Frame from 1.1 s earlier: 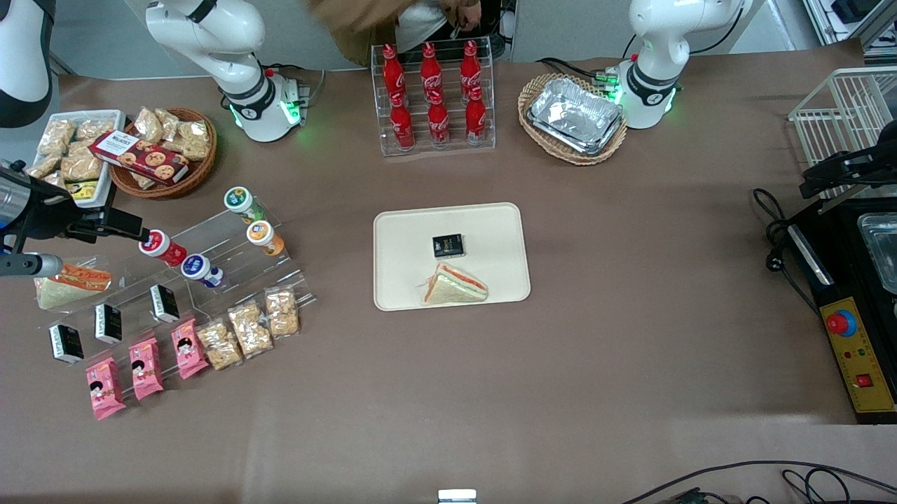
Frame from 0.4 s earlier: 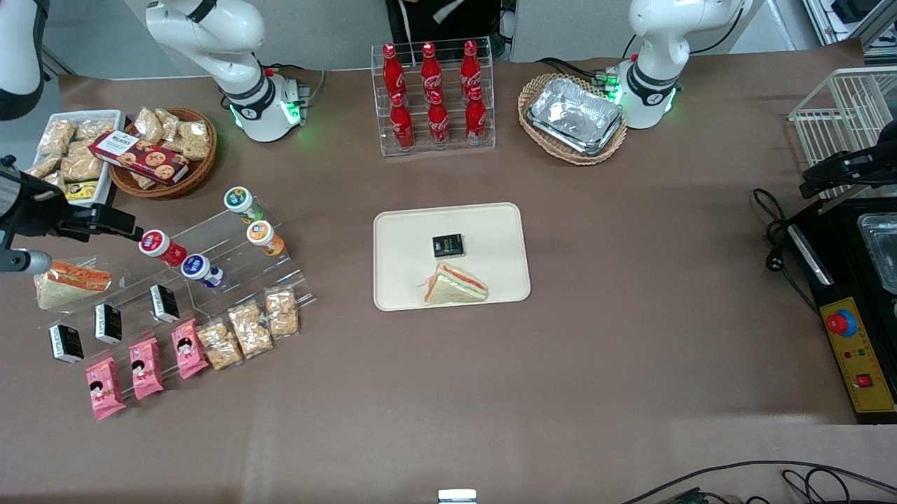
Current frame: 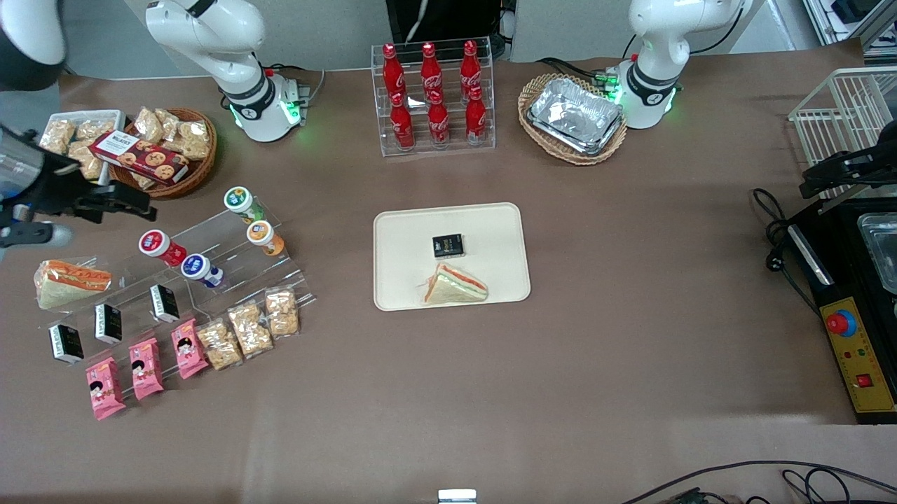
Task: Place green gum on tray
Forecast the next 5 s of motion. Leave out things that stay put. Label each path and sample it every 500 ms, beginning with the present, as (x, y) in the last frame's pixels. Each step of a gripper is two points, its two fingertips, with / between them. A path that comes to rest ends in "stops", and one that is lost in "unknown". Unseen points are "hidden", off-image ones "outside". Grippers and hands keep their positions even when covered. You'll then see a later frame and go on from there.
green gum bottle: (244, 204) (244, 204) (244, 205) (235, 207) (226, 209) (213, 210) (167, 198) (202, 204) (300, 216) hidden hidden
left gripper: (156, 217)/(150, 203) (221, 196)/(219, 182) (248, 202)/(251, 186) (238, 207)/(242, 190) (229, 211)/(233, 194) (215, 214)/(220, 196) (168, 203)/(172, 188) (202, 210)/(207, 194) (311, 225)/(319, 205) (351, 237)/(358, 220) (389, 248)/(396, 234)

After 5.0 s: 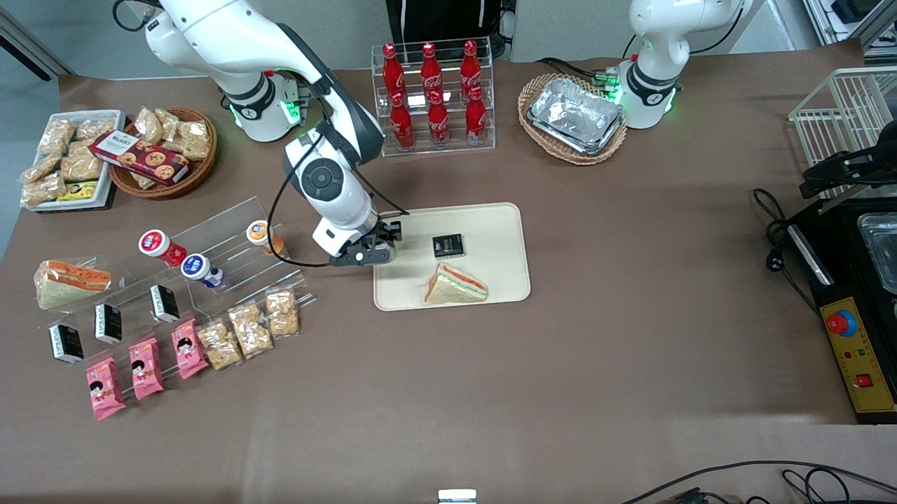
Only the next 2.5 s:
left gripper: (388, 248)/(395, 234) (394, 251)/(400, 236) (395, 254)/(402, 237) (362, 254)/(368, 239) (263, 242)/(265, 228) (195, 228)/(192, 214)

